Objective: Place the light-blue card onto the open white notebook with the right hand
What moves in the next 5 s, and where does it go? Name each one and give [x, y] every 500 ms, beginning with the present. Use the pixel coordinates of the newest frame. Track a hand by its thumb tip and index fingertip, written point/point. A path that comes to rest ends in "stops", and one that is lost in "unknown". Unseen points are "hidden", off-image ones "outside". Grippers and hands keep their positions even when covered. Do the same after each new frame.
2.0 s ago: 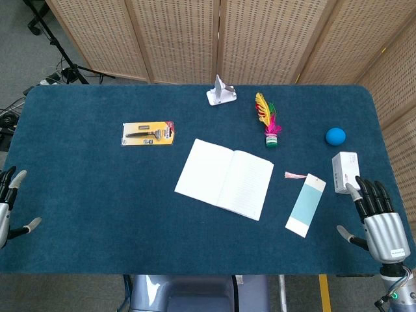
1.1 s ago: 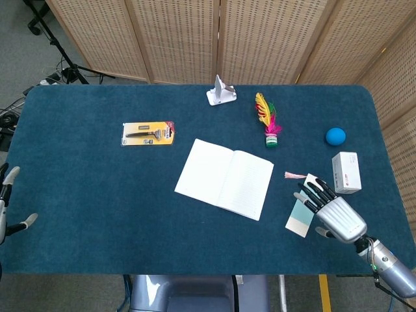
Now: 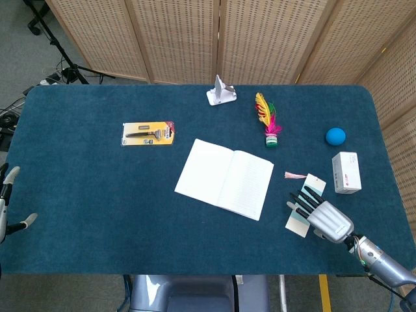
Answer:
light-blue card with pink tassel: [306, 205] [306, 205] [306, 205] [306, 205] [306, 205] [306, 205] [306, 205] [305, 205] [302, 207] [300, 200] [278, 179]
left robot hand: [36, 214]/[18, 167] [38, 215]/[21, 168] [40, 215]/[24, 168] stops
right robot hand: [315, 231]/[287, 203] [309, 219]/[289, 199] [301, 214]/[285, 201] [296, 211]/[283, 203] [294, 210]/[286, 206] [293, 210]/[285, 207] [293, 210]/[285, 207] [291, 211]/[283, 209] [289, 213]/[281, 211] [289, 207]/[281, 205] [266, 190]/[258, 187]

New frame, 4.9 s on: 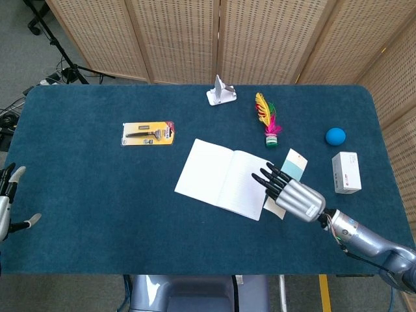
light-blue card with pink tassel: [285, 184] [251, 158] [213, 164] [217, 170] [215, 171] [210, 172] [210, 172] [210, 172] [210, 172] [210, 173] [214, 174]
right robot hand: [274, 194]/[266, 191] [234, 174]/[226, 170] [196, 180]/[188, 177] [200, 186]/[192, 184] [198, 187]/[190, 185] [195, 188]/[188, 186] [197, 186]/[187, 179] [209, 185]/[200, 174] [208, 184]/[197, 172] [211, 185]/[201, 174] [217, 187]/[207, 176]

